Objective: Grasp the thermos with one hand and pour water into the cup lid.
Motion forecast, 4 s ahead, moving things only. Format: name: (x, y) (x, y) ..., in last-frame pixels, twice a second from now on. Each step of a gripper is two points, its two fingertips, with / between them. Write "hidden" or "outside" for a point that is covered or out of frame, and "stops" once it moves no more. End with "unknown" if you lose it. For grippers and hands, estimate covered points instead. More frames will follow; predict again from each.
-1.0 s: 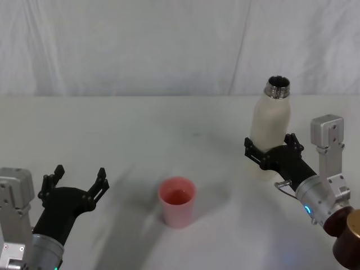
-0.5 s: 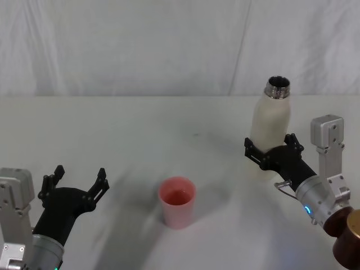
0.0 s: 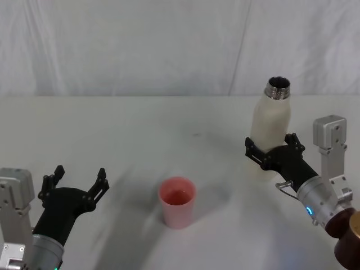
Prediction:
robot's right gripper: (247, 137)/(277, 129) (248, 139)/(278, 131) (253, 143)/(283, 135) (260, 146)/(291, 139) (263, 149)/(295, 141) (267, 151)/(300, 142) (262, 157)/(295, 147) (250, 162)/(283, 149) (246, 170)/(278, 156)

